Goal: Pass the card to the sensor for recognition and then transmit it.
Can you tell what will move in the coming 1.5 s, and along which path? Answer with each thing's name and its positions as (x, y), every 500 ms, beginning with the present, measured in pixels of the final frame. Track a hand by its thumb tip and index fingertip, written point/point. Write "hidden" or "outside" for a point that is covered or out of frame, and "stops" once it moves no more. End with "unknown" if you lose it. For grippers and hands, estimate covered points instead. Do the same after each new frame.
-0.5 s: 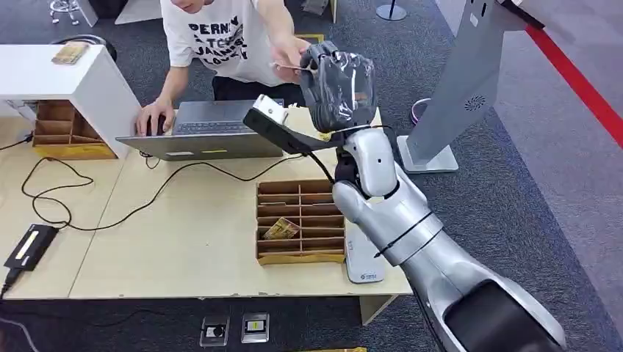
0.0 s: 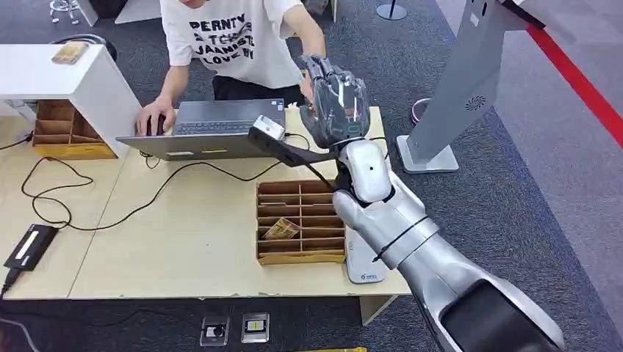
five-fingered robot hand: (303, 110)/(307, 57) (289, 137)/(302, 67) (307, 149)/(347, 79) (373, 180)/(438, 130)
human hand on the right: (304, 91)/(313, 105) (313, 109)/(326, 122) (324, 130)/(336, 139) (322, 132)/(332, 142)

